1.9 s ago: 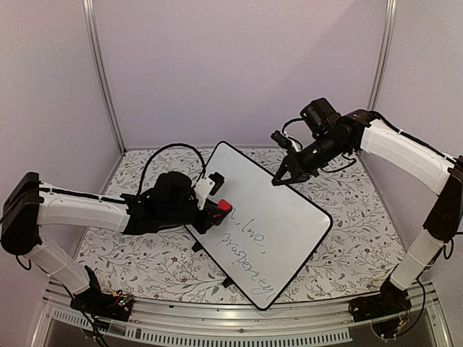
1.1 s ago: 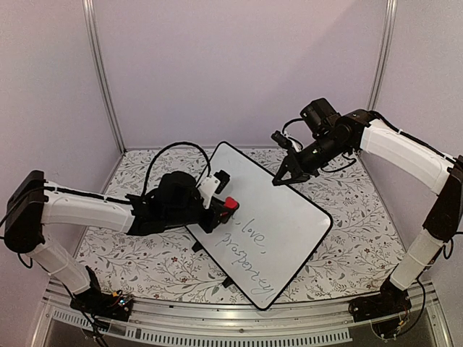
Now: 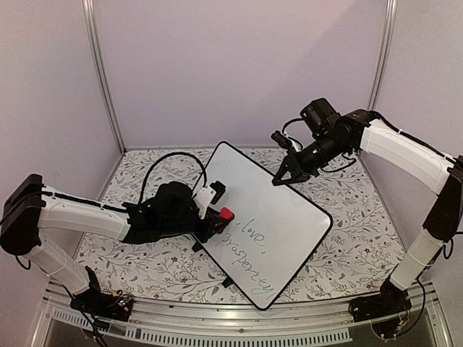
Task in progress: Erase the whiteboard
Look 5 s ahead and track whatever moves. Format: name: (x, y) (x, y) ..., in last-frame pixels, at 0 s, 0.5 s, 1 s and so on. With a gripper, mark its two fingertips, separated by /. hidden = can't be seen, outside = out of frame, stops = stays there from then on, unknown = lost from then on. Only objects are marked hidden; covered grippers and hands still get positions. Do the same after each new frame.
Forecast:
red and black eraser: (223, 220) (221, 228) (227, 221) (230, 218) (228, 223) (225, 230) (230, 227) (234, 224) (229, 231) (224, 236) (235, 229)
robot's left gripper: (223, 218)/(227, 222) (220, 225)/(225, 229) (225, 219)/(230, 224) (230, 215)/(234, 220) (229, 220)/(233, 224) (224, 229)/(228, 233) (228, 226)/(232, 231) (236, 219)/(240, 224) (230, 226)/(235, 231) (224, 233)/(228, 238) (234, 229)/(238, 235)

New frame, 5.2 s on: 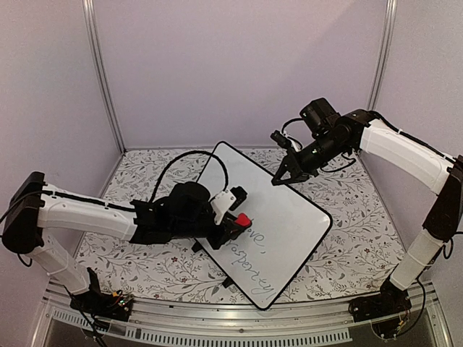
red and black eraser: (239, 226) (242, 224) (244, 222) (240, 226) (234, 233) (231, 236) (236, 232) (243, 224) (237, 229) (231, 236) (233, 235)
robot's left gripper: (239, 223)/(243, 228) (245, 217)/(249, 223) (244, 218)/(248, 224) (240, 223)/(244, 228) (234, 228)/(238, 234) (229, 234)/(233, 239) (237, 227)/(241, 233) (244, 217)/(249, 222) (234, 225)/(239, 230) (231, 233)/(235, 237) (231, 233)/(236, 238)

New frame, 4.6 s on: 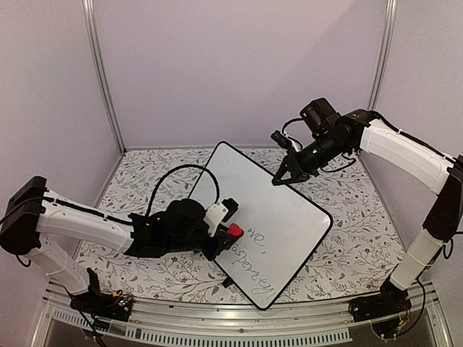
red and black eraser: (231, 236) (233, 234) (236, 233) (237, 232) (236, 232) (247, 229) (244, 233) (238, 243) (236, 245) (243, 235) (244, 233)
robot's left gripper: (231, 234)/(236, 239) (232, 231)/(237, 236) (237, 226)/(242, 232) (235, 227)/(240, 232) (236, 228)/(241, 234) (246, 225)/(251, 230) (244, 229)/(248, 234) (237, 241)/(241, 246) (235, 242)/(239, 247) (243, 226)/(248, 231) (245, 227)/(250, 232)

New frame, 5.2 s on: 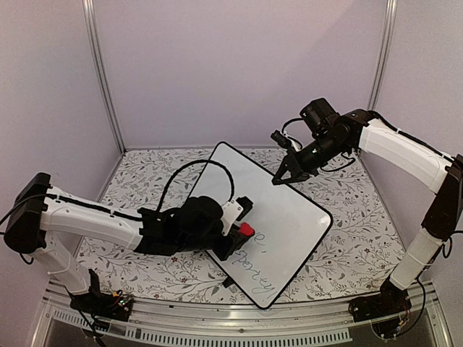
red and black eraser: (242, 236) (234, 246) (247, 231) (252, 231) (250, 239) (241, 254) (245, 246) (255, 235) (253, 241) (249, 248) (248, 245)
robot's left gripper: (241, 232)/(245, 237) (233, 243)/(238, 248) (241, 229)/(246, 234) (253, 227)/(258, 232) (251, 234)/(255, 240) (239, 251)/(244, 256) (245, 237)/(249, 242) (254, 232)/(259, 238) (253, 235)/(258, 241) (245, 247)/(249, 252) (242, 246)/(246, 251)

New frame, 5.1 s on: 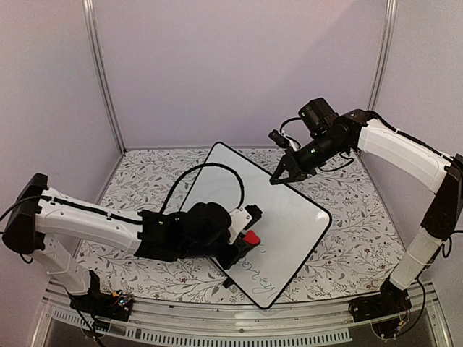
red and black eraser: (248, 244) (257, 242) (252, 251) (249, 255) (256, 247) (258, 253) (252, 263) (232, 257) (191, 196) (175, 185) (182, 190)
robot's left gripper: (246, 240)/(251, 246) (256, 237)/(260, 243) (250, 248)/(255, 254) (242, 255)/(247, 261) (256, 241)/(261, 247) (258, 249)/(263, 256) (253, 258)/(258, 264) (237, 261)/(241, 267) (191, 195)/(198, 198) (172, 181)/(177, 184) (179, 187)/(184, 190)

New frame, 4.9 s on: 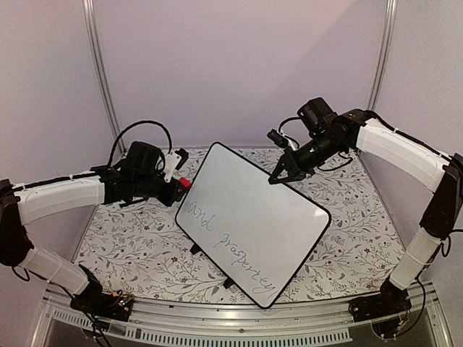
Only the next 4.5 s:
red and black eraser: (182, 189) (185, 198) (187, 204) (187, 206) (185, 211) (183, 213) (185, 207) (190, 204) (187, 212) (184, 220)
robot's left gripper: (179, 187)/(184, 190) (184, 193)/(189, 196) (187, 201)/(191, 205) (187, 204)/(191, 208) (184, 208)/(188, 211) (179, 215)/(184, 219) (183, 197)/(188, 201) (190, 200)/(195, 204) (187, 209)/(191, 212) (181, 220)/(185, 223)

